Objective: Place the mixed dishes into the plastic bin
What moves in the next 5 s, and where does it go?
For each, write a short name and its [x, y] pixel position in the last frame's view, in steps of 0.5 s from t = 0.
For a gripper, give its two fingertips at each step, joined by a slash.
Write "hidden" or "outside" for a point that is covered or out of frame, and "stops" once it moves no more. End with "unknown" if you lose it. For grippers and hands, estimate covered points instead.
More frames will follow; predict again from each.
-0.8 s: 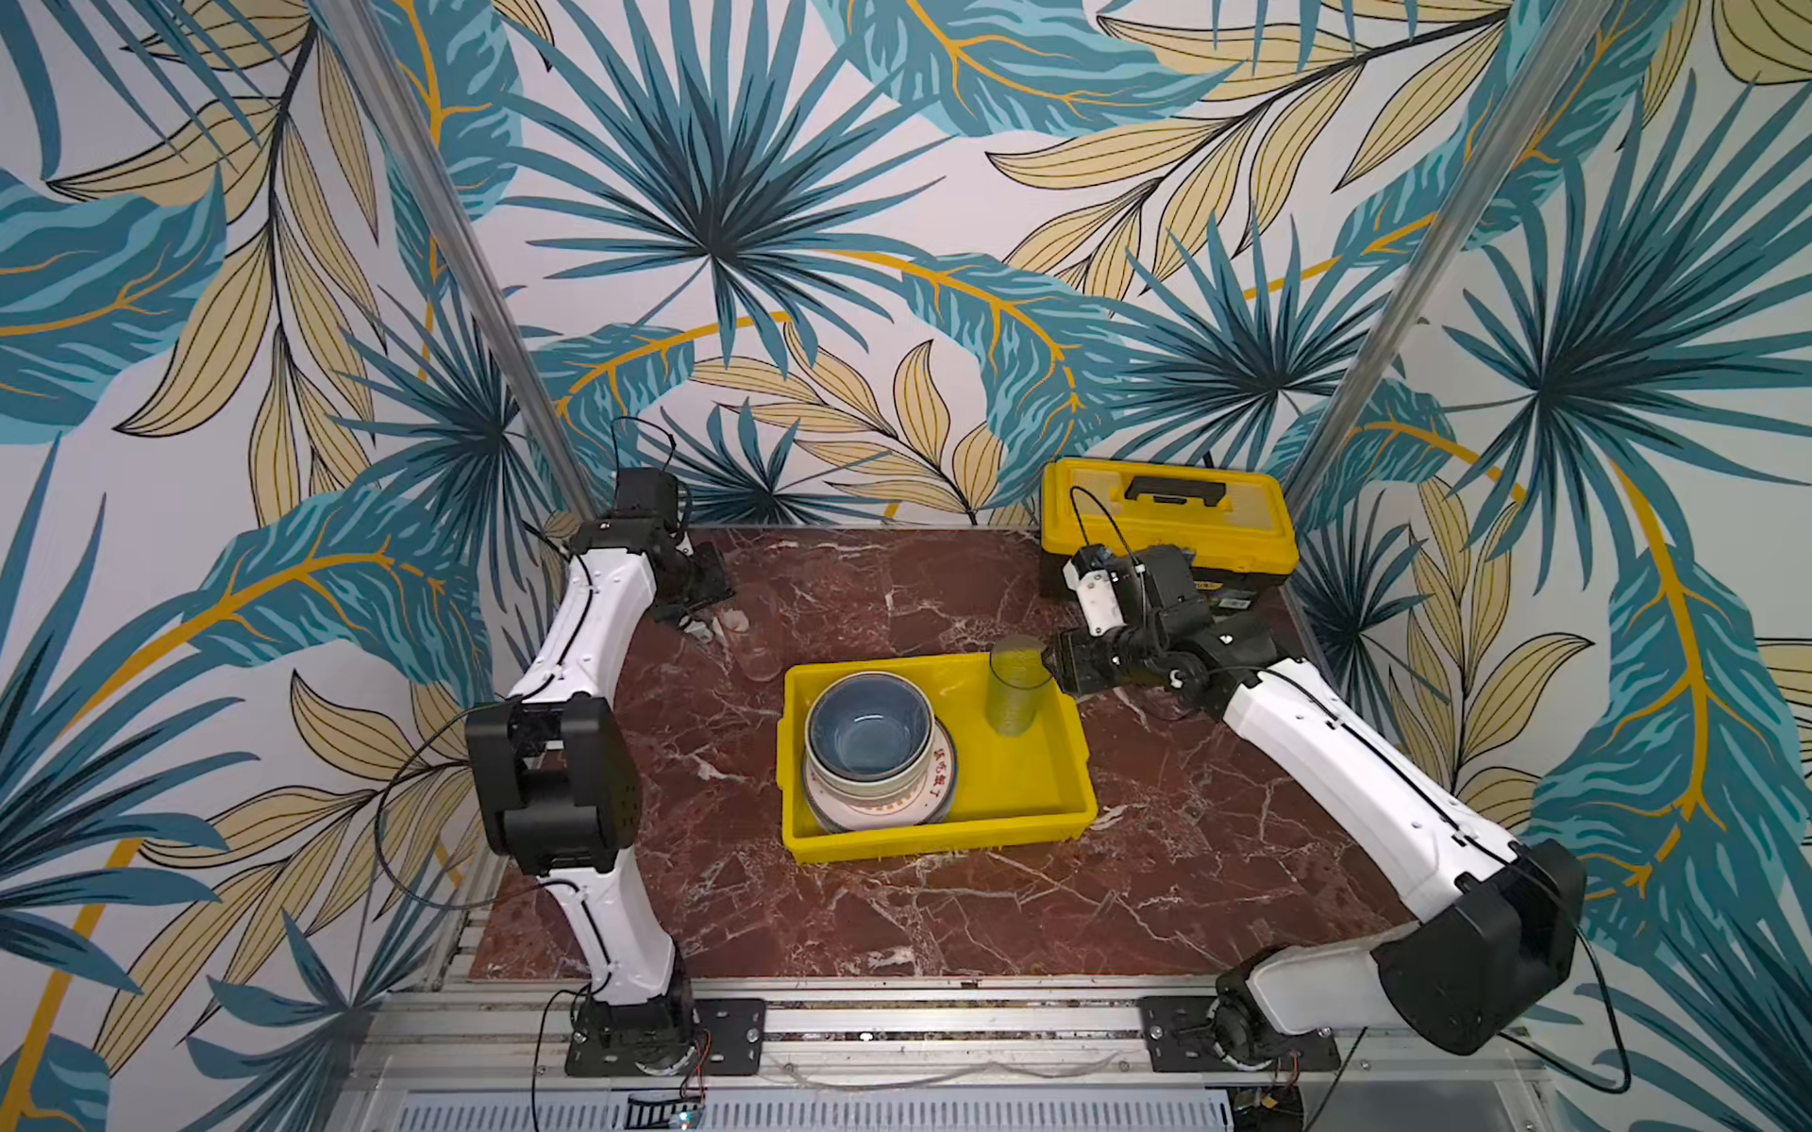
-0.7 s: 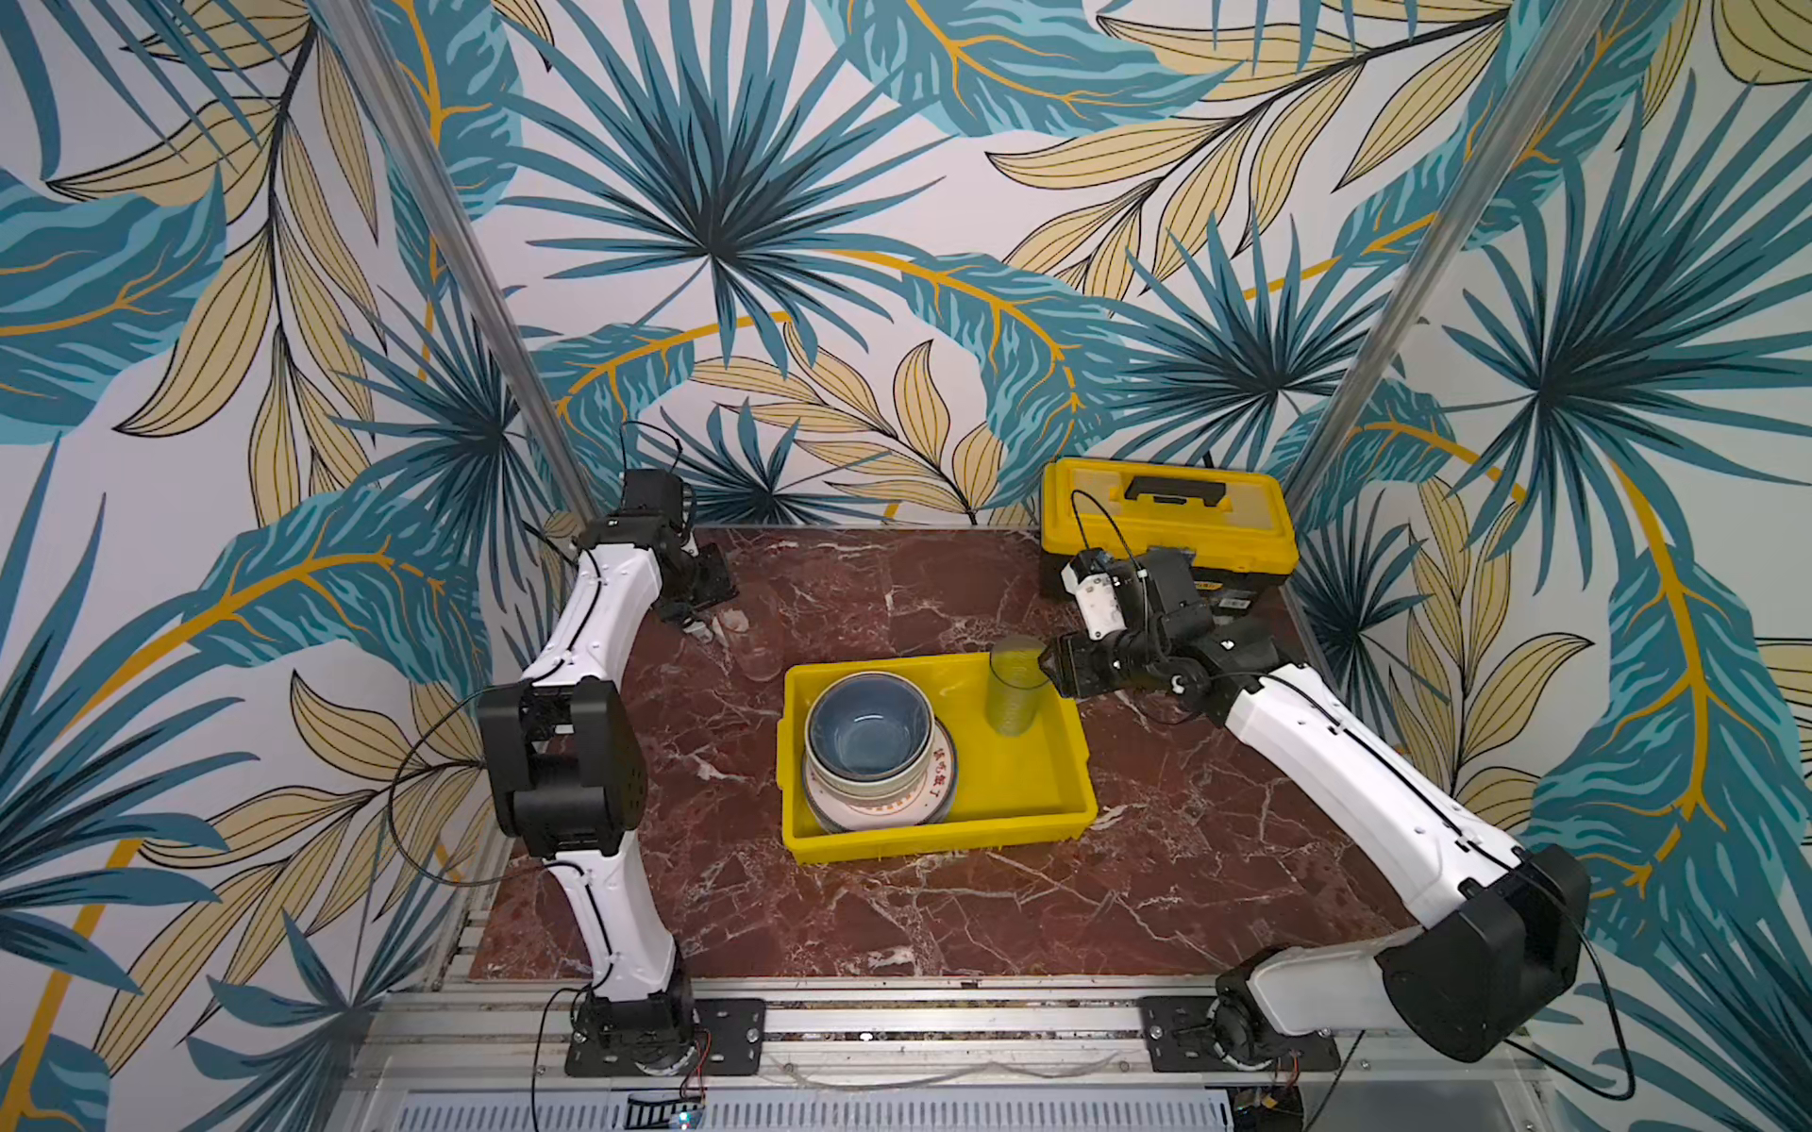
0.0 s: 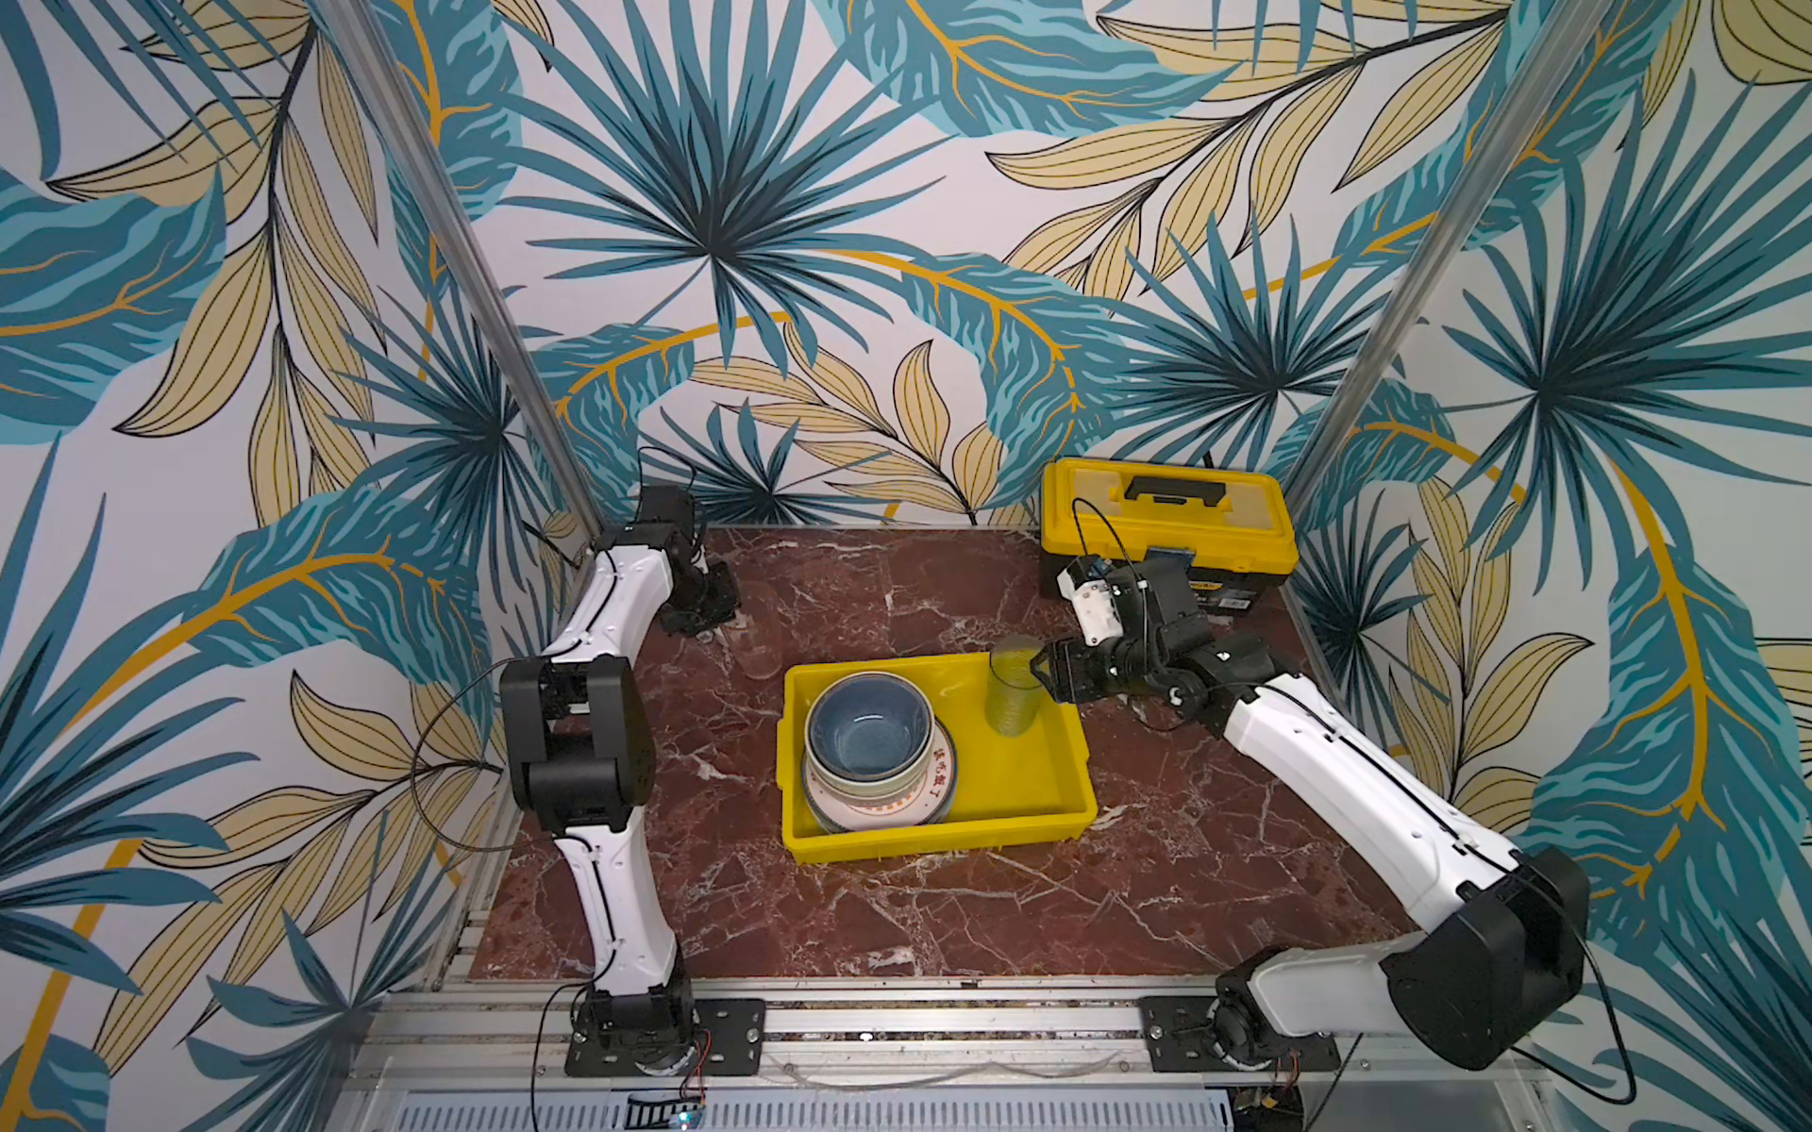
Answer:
translucent orange cup: hidden hidden hidden [900, 611] [923, 637] [923, 637] [921, 641] [922, 645] [923, 648] [928, 646] [993, 660]
robot's left gripper: [717, 621]/[732, 615] [731, 626]/[734, 624] [744, 586]/[746, 585] [830, 601]/[833, 600] [881, 637]/[885, 637] [881, 639]/[885, 639] [887, 638]/[891, 638] [886, 644]/[891, 644] [892, 637]/[909, 636] [869, 643]/[907, 642] [794, 648]/[854, 640]
robot's right gripper: [1033, 666]/[1073, 658] [1036, 664]/[1075, 656] [1041, 656]/[1081, 649] [1043, 651]/[1082, 645] [990, 634]/[1027, 619] [940, 629]/[980, 614] [920, 633]/[959, 619] [928, 628]/[947, 622] [952, 634]/[955, 633] [956, 631]/[960, 629] [1031, 636]/[1035, 635]

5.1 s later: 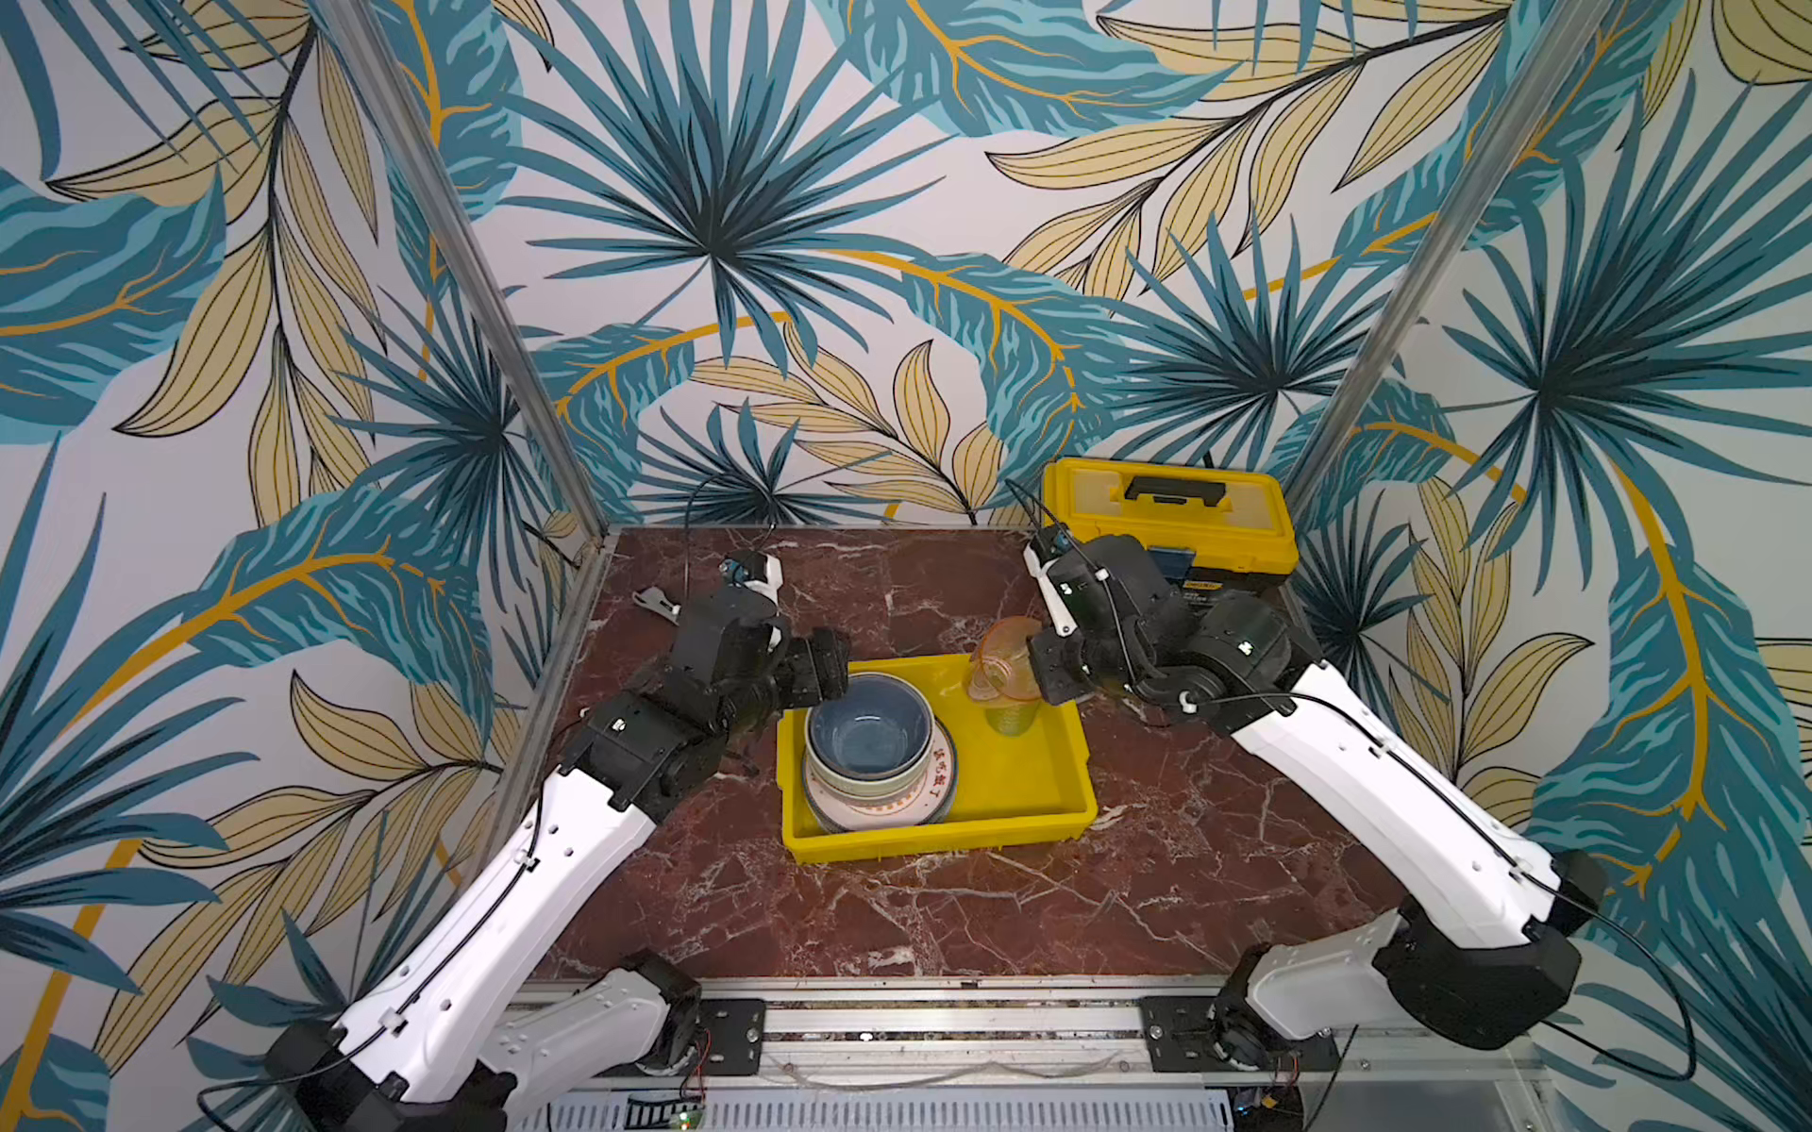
translucent orange cup: [1002, 662] [1027, 725] [1030, 743] [1030, 753] stops
robot's left gripper: [783, 649]/[847, 640] [701, 658]/[780, 638] [687, 672]/[766, 651] [683, 677]/[762, 657] [682, 681]/[761, 662] [681, 681]/[759, 661] [676, 686]/[754, 664] [660, 683]/[737, 658] [642, 683]/[717, 662] [631, 703]/[703, 684] [644, 678]/[715, 663]
robot's right gripper: [1042, 642]/[1046, 641] [1059, 703]/[1063, 701] [1061, 720]/[1064, 718] [1059, 729]/[1062, 728] [1065, 733]/[1069, 732] [1063, 742]/[1068, 740] [1063, 750]/[1076, 746] [1067, 732]/[1101, 723] [1112, 644]/[1190, 642] [1182, 676]/[1256, 695] [1179, 663]/[1249, 683]

